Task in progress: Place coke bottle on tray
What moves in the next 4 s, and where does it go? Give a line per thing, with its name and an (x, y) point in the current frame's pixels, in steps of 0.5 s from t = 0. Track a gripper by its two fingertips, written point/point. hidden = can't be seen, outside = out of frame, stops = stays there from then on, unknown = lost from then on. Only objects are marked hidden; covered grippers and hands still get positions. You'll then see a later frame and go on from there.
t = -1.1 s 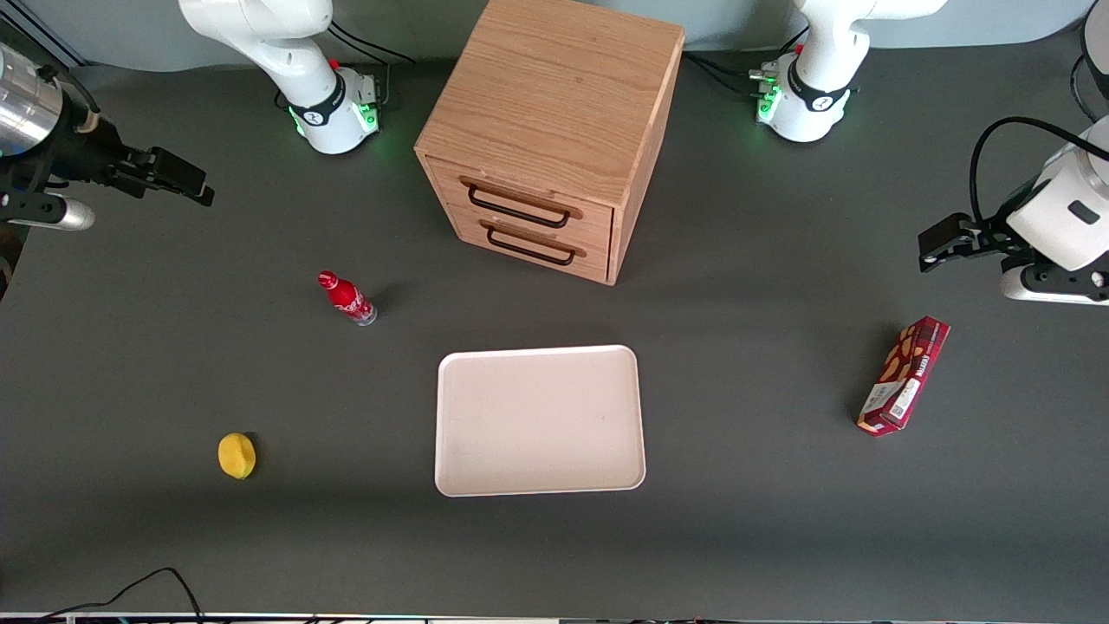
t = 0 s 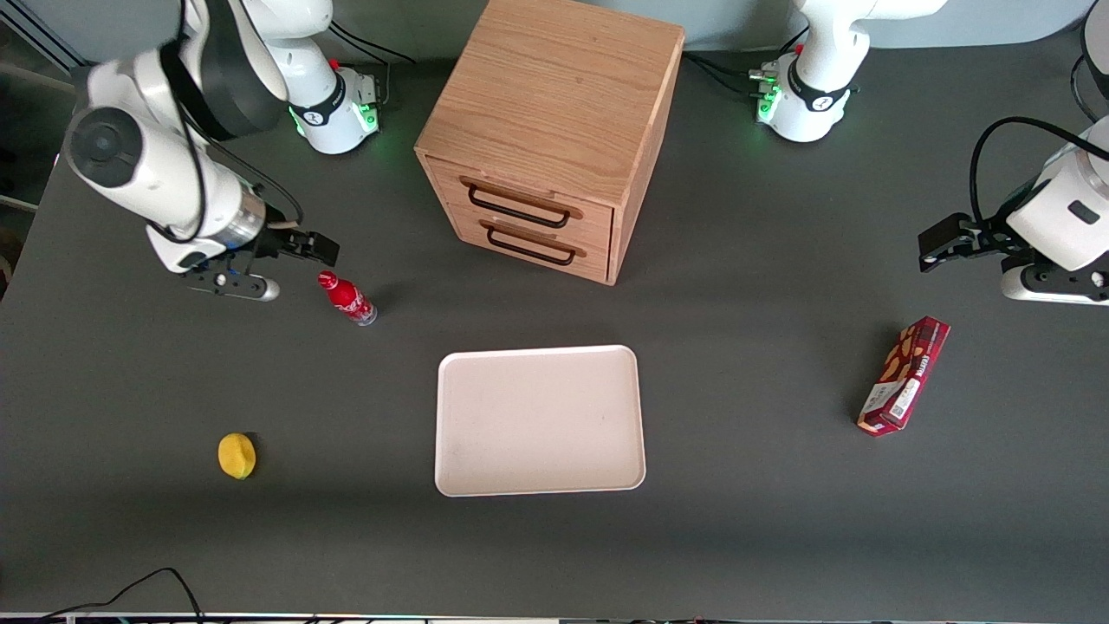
red coke bottle: (348, 300) (348, 300) (348, 300) (334, 292) (282, 267) (333, 326) (412, 409) (456, 454) (456, 454)
left gripper: (333, 263)/(338, 248) (338, 274)/(344, 257) (344, 284)/(351, 265) (330, 276)/(337, 259) (266, 250)/(273, 233) (321, 315)/(328, 300) (409, 406)/(417, 393) (420, 408)/(428, 394) (336, 303)/(343, 286)

